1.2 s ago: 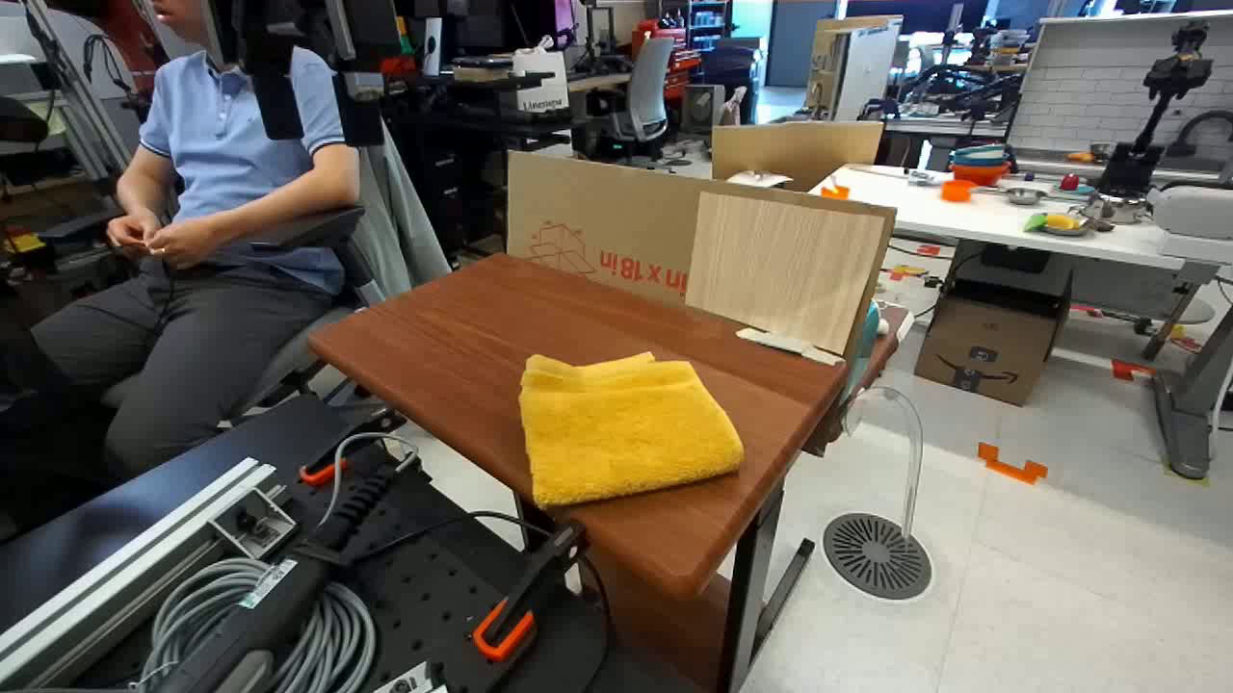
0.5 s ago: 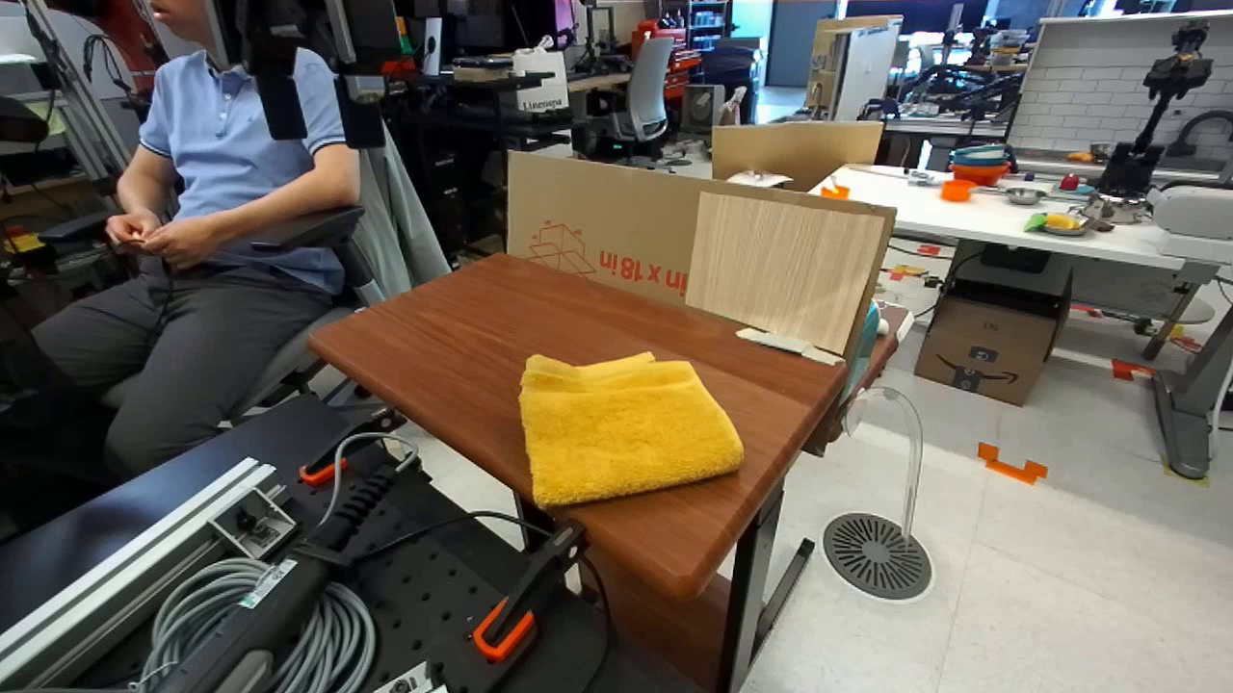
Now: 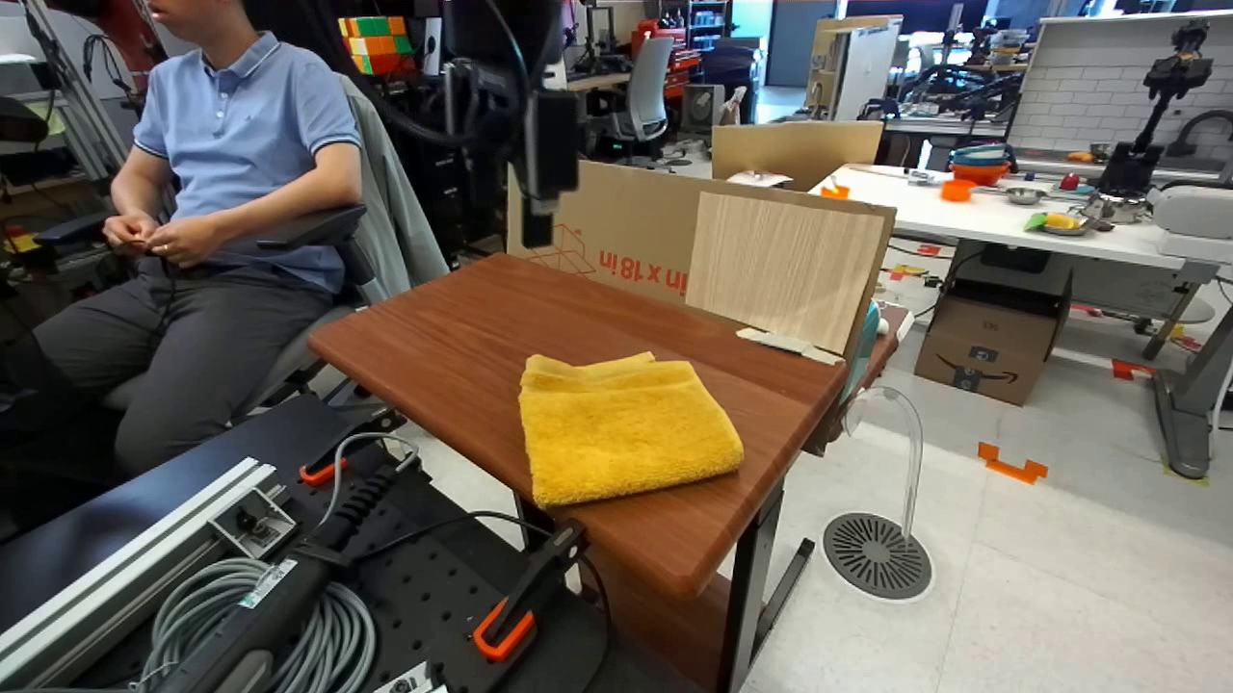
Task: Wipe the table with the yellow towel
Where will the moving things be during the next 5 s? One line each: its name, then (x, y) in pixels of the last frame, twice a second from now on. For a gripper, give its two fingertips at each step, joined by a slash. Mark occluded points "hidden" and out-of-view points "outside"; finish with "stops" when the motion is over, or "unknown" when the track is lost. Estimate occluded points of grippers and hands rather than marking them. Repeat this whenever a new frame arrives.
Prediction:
yellow towel: (624, 427) (624, 427) (624, 427) (625, 427) (632, 420) (581, 373) (518, 350) (466, 347) (432, 350) (475, 340) (518, 329)
gripper: (537, 244)/(488, 209) (644, 356)/(599, 308) (633, 367)/(592, 318) (617, 446)/(588, 389) (622, 468)/(597, 410) (582, 412)/(552, 371) (527, 386)/(494, 355) (476, 378)/(440, 349) (444, 377)/(406, 349) (449, 346)/(415, 317) (516, 340)/(493, 308)

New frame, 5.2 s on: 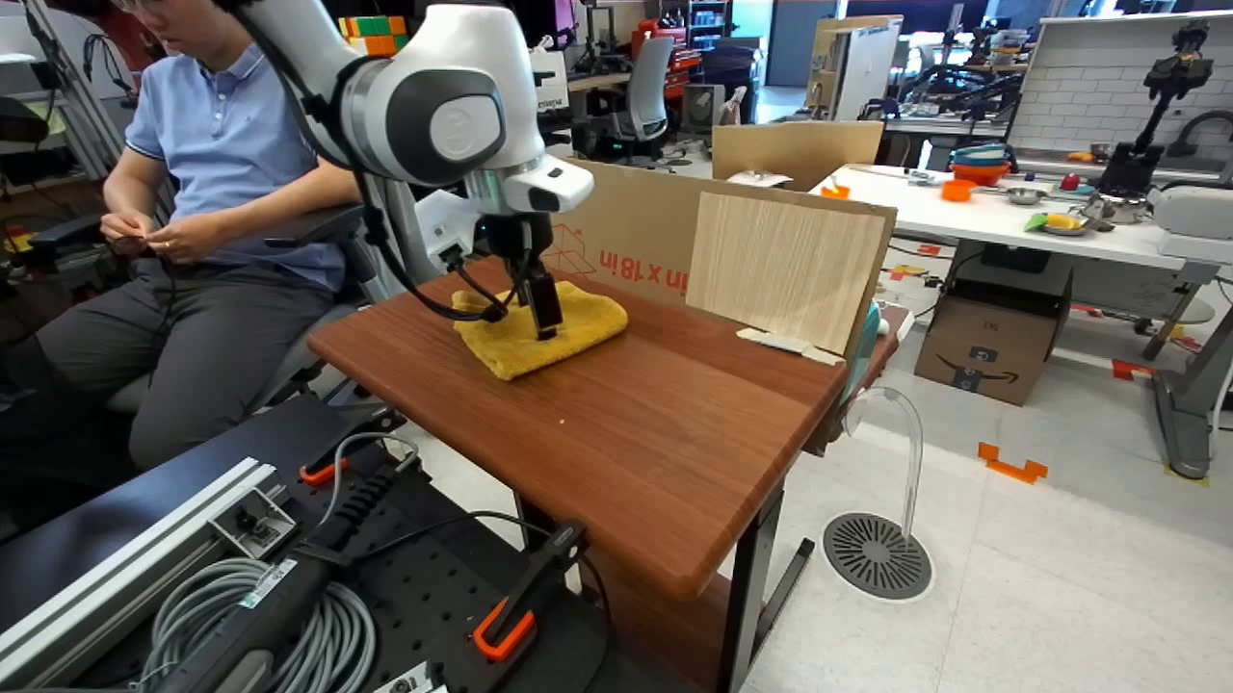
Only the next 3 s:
yellow towel: (536, 325) (598, 333) (644, 364) (639, 378) (591, 370) (521, 351) (450, 332)
gripper: (549, 340)/(530, 307) (607, 350)/(592, 313) (647, 404)/(633, 357) (672, 423)/(653, 371) (573, 413)/(548, 366) (484, 376)/(456, 338) (452, 317)/(430, 283)

